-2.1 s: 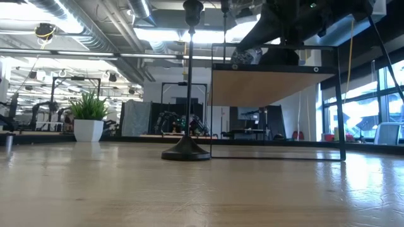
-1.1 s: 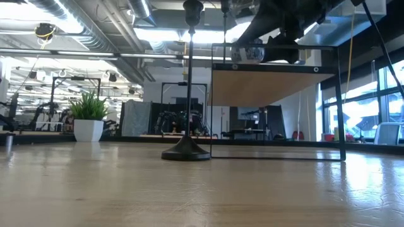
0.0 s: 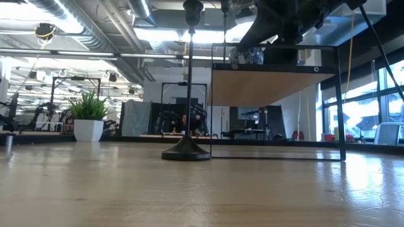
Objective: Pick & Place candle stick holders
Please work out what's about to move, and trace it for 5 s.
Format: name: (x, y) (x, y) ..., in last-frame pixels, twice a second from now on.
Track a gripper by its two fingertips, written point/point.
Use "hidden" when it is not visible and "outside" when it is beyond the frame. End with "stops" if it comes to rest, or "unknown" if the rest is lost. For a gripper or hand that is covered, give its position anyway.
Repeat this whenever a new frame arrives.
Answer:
robot's right gripper: (237, 45)/(246, 65) (237, 45)/(247, 65) (236, 45)/(249, 65) (234, 37)/(245, 62) (234, 43)/(248, 65) (229, 39)/(244, 63) (222, 12)/(237, 34) outside outside (245, 26)/(245, 26) (242, 41)/(242, 41)

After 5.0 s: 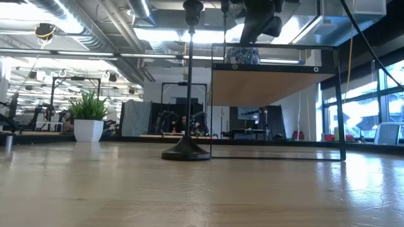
robot's right gripper: (242, 41)/(242, 41) (242, 45)/(242, 45) (242, 55)/(242, 55) (237, 56)/(237, 56) (237, 57)/(237, 57) (223, 17)/(223, 17) outside outside outside outside outside

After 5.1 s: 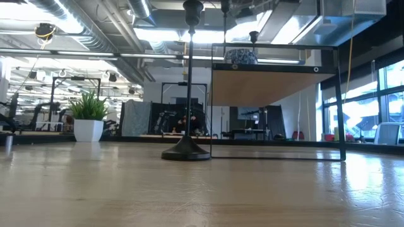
tall black candlestick holder: (189, 82) (189, 82) (189, 82) (189, 82) (189, 82) (189, 82) (190, 76) (206, 47) hidden hidden hidden
robot's left gripper: outside outside (148, 1)/outside (167, 26)/outside (152, 70)/(191, 41) (167, 83)/(203, 62) (178, 81)/(191, 73) (191, 46)/(192, 46) outside outside outside

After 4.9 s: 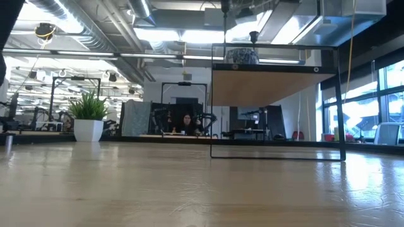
tall black candlestick holder: hidden hidden hidden hidden hidden hidden hidden hidden hidden (292, 8) (290, 16)
robot's right gripper: outside outside outside outside outside outside outside outside outside outside (284, 12)/(284, 13)

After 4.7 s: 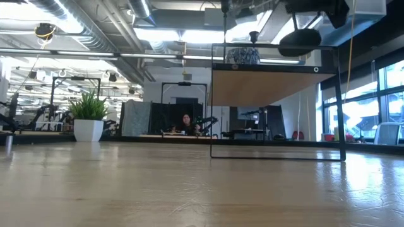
tall black candlestick holder: (294, 13) (287, 19) (284, 19) (283, 21) (280, 25) (282, 26) (287, 26) (287, 26) (288, 26) stops
robot's right gripper: (285, 2)/(286, 3) (279, 16)/(279, 17) (276, 14)/(276, 15) (277, 19)/(277, 20) (272, 25)/(273, 25) (275, 25)/(275, 26) (280, 27)/(281, 27) (281, 27)/(281, 27) (282, 27)/(283, 27) (282, 28)/(284, 31) (282, 26)/(285, 32)

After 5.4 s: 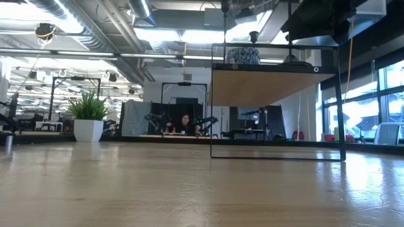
robot's left gripper: outside outside outside outside outside (182, 23)/(206, 8) (173, 40)/(173, 40) (142, 60)/(143, 60) (168, 47)/(168, 46) (189, 58)/(189, 58) (199, 54)/(199, 54)
robot's right gripper: (281, 25)/(285, 33) (285, 20)/(288, 29) (293, 16)/(296, 25) outside/(331, 12) outside outside (385, 40)/(385, 40) (377, 41)/(377, 41) (366, 22)/(366, 22) (353, 24)/(353, 24) (340, 30)/(340, 30)

